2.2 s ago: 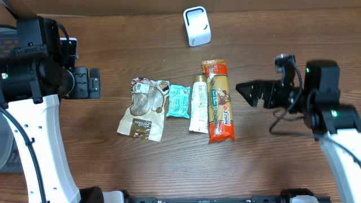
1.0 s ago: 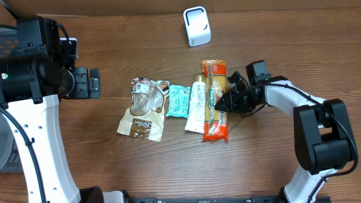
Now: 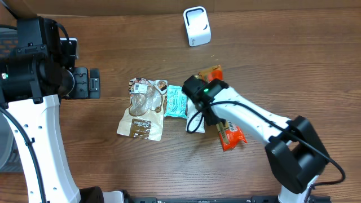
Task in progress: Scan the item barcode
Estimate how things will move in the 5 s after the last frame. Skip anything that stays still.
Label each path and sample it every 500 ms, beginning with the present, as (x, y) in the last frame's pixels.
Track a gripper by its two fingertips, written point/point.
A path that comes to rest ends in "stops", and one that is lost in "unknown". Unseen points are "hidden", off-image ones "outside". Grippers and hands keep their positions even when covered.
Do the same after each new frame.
orange spaghetti packet: (222, 107) (223, 108) (224, 108) (223, 106) (215, 103) (219, 102) (219, 105) (220, 105) (217, 105) (217, 100) (208, 93)
robot's right gripper: (220, 116)/(228, 112) (200, 120)/(213, 113) (214, 120)/(225, 111) (226, 115)/(227, 114) (217, 109)/(218, 108) (220, 110)/(220, 110) (231, 107)/(240, 109) (212, 116)/(224, 115) (216, 119)/(218, 119) (215, 107)/(218, 106) (208, 121)/(209, 120)

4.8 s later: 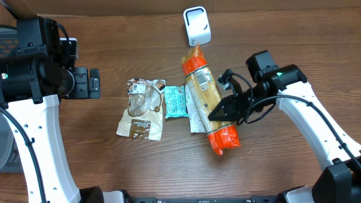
orange spaghetti packet: (209, 100) (205, 83) (204, 48) (205, 18) (212, 19) (215, 19) (200, 12) (248, 45) (282, 81) (282, 96) (284, 103)
robot's right gripper: (211, 119)/(213, 118) (206, 111)/(207, 109) (218, 52)/(221, 51) (220, 32)/(222, 30) (233, 30)/(234, 28) (233, 25)/(234, 23) (220, 30)/(222, 27) (269, 74)/(272, 74) (264, 90)/(265, 93) (275, 85)/(287, 104) (214, 82)/(234, 84)

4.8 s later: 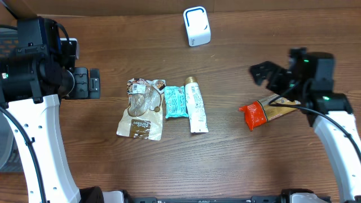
white tube with gold cap: (196, 105) (196, 105) (196, 105) (199, 99) (205, 73) (215, 30) (215, 19) (211, 17) (208, 15) (204, 10) (201, 6)
robot's right gripper: (249, 70)/(269, 79) (196, 108)/(212, 108) (195, 116)/(199, 115) (201, 109)/(201, 109) (206, 82)/(206, 81) (218, 50)/(218, 50) (214, 24)/(215, 24) (217, 25)/(217, 25) (218, 23)/(218, 23) (222, 25)/(223, 24) (221, 32)/(221, 32)

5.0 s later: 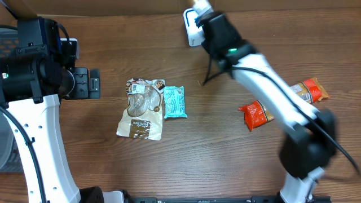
orange spaghetti packet: (284, 103) (284, 104) (291, 110) (295, 114) stops
white tube with gold cap: (201, 6) (244, 54) (266, 78) (279, 93) stops
small teal packet: (175, 102) (175, 102) (175, 102) (175, 102) (175, 102) (175, 102) (175, 103) (182, 104) (204, 93) stops
robot's right gripper: (221, 32)/(221, 32) (241, 68)/(241, 68) (267, 91)/(272, 98) (271, 81)/(287, 98) (192, 86)/(209, 90) (176, 102)/(190, 102) (179, 109)/(187, 109) (190, 113)/(190, 113) (207, 97)/(215, 91) (203, 88)/(211, 89) (184, 105)/(192, 105)

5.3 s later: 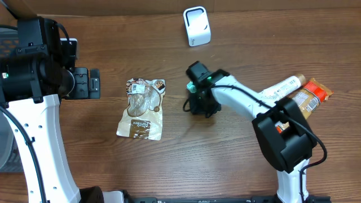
small teal packet: (204, 91) (204, 90) (204, 90) (199, 89) (199, 91) (198, 101) (198, 103) (196, 105) (199, 99) (209, 78) (214, 72)
robot's right gripper: (195, 111)/(204, 111) (213, 84)/(227, 86) (210, 93)/(224, 99) (201, 95)/(211, 99) (206, 99)/(206, 99) (209, 110)/(213, 110) (204, 102)/(213, 101) (204, 104)/(205, 104) (206, 97)/(207, 97) (220, 74)/(220, 74) (224, 78)/(224, 78)

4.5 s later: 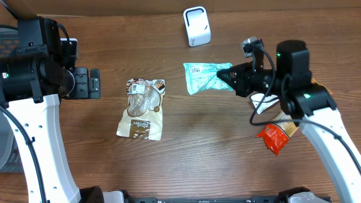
small teal packet: (209, 78) (214, 72) (217, 57) (215, 5) (211, 12) (205, 15) (202, 16) (206, 22) (229, 44) (251, 65) (262, 74)
robot's right gripper: (220, 74)/(220, 74) (224, 78)/(224, 78) (227, 51)/(227, 51) (222, 8)/(222, 8) (210, 12)/(210, 12) (205, 14)/(205, 14) (204, 15)/(204, 15) (210, 20)/(210, 20) (269, 34)/(269, 34) (272, 69)/(272, 69) (278, 82)/(289, 85)

